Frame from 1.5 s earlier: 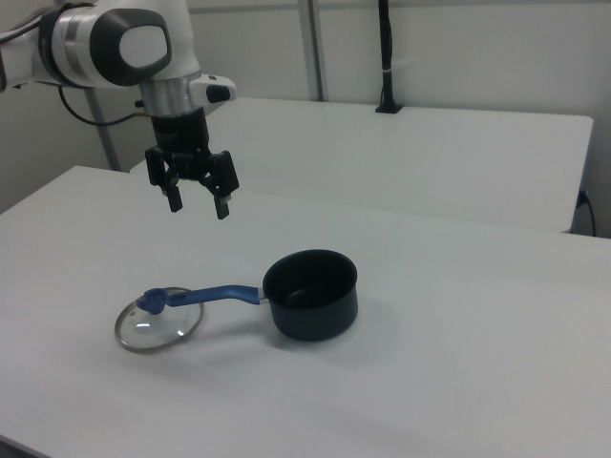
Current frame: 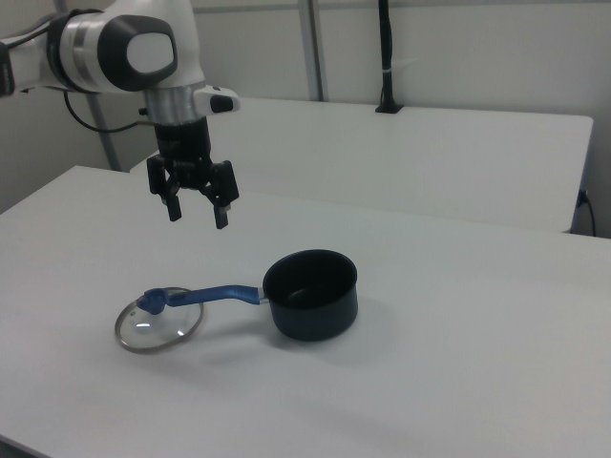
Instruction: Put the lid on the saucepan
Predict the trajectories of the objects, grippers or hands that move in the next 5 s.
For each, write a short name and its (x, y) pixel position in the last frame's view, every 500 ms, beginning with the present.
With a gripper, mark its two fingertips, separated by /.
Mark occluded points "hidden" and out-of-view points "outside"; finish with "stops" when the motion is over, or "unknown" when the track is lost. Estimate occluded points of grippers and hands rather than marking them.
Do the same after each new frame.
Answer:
glass lid with blue knob: (158, 319) (158, 319) (158, 319) (158, 319) (158, 319) (158, 317) (157, 314) (158, 305) (161, 295) (179, 276) (205, 254)
gripper: (223, 227)/(180, 220) (209, 234)/(167, 231) (191, 260)/(151, 259) (170, 294)/(131, 294) (166, 302)/(128, 301) (165, 301)/(133, 300) (167, 300)/(140, 298) (170, 301)/(146, 299) (174, 290)/(151, 287) (164, 254)/(141, 250) (208, 233)/(186, 227)

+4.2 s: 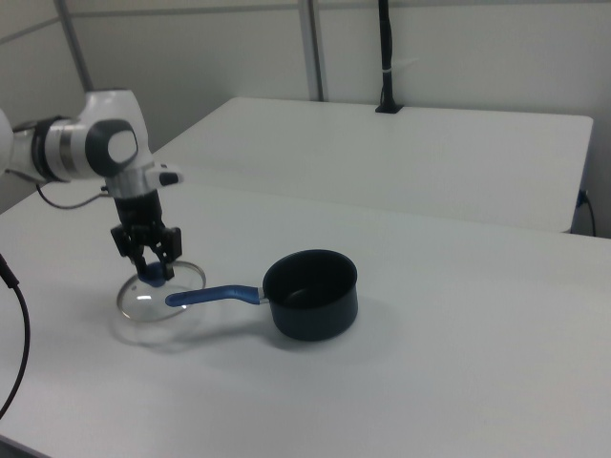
glass lid with blue knob: (161, 291) (188, 269) (214, 246) (255, 253) (296, 261) (309, 272) (311, 280) (311, 280) (310, 278) stops
gripper: (169, 279)/(146, 276) (173, 246)/(151, 241) (222, 235)/(201, 229) (268, 242)/(248, 233) (303, 253)/(284, 242) (319, 266)/(300, 255) (321, 274)/(302, 263) (321, 273)/(302, 262) (323, 270)/(304, 259) (318, 268)/(300, 257) (318, 267)/(299, 257)

